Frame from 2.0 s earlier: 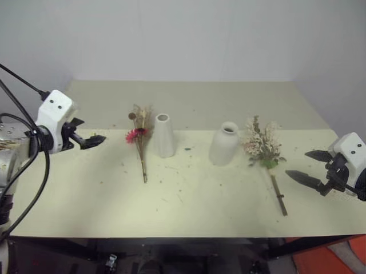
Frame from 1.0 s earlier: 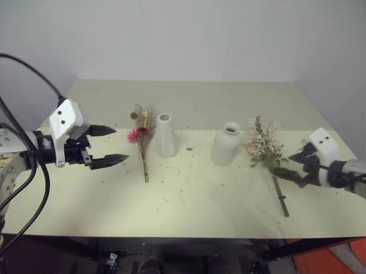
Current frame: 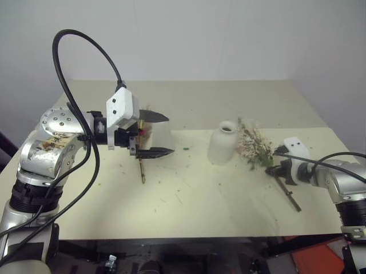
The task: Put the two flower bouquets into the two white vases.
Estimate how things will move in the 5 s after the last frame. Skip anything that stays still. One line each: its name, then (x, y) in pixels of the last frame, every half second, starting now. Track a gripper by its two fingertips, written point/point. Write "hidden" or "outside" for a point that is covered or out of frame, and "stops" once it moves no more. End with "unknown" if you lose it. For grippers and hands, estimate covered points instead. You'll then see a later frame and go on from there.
pink rose bouquet: (261, 155) (313, 46) (294, 46) (274, 46) (254, 54) (254, 81) (254, 108) (262, 100) stops
left gripper: (169, 120)/(175, 151) (169, 118)/(175, 148) (165, 121)/(173, 150) (162, 124)/(170, 152) (159, 127)/(168, 154) (160, 126)/(169, 154) (161, 126)/(170, 154) (160, 127)/(169, 154) (141, 132)/(152, 156) (113, 137)/(136, 143) (137, 146)/(153, 151)
right gripper: (274, 153)/(265, 171) (303, 77)/(299, 79) (281, 80)/(276, 81) (259, 82)/(254, 82) (237, 89)/(233, 88) (238, 101)/(222, 104) (238, 112)/(212, 120) (252, 119)/(227, 132) (267, 133)/(248, 150) (236, 148)/(226, 176) (225, 150)/(217, 177)

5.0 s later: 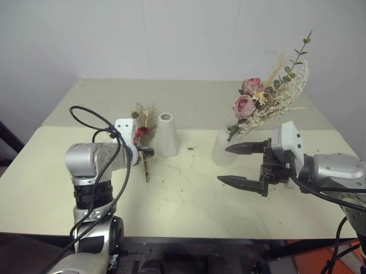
red daisy and dried grass bouquet: (141, 136) (141, 136) (151, 129) (95, 53) (106, 16) (153, 34) (164, 43) (172, 47) (174, 56) (174, 63) (174, 79)
left gripper: (137, 146)/(153, 151) (144, 148)/(153, 152) (147, 148)/(150, 151) (106, 95)/(110, 96) (124, 39)/(127, 38) (162, 71)/(165, 72) (169, 81)/(171, 82) (173, 84)/(174, 86) (173, 96)/(175, 98) (172, 101)/(174, 104) (162, 104)/(170, 112)
right gripper: (225, 150)/(217, 177) (225, 150)/(216, 178) (226, 151)/(217, 177) (228, 149)/(218, 176) (229, 152)/(215, 178) (232, 153)/(216, 178) (234, 151)/(217, 175) stops

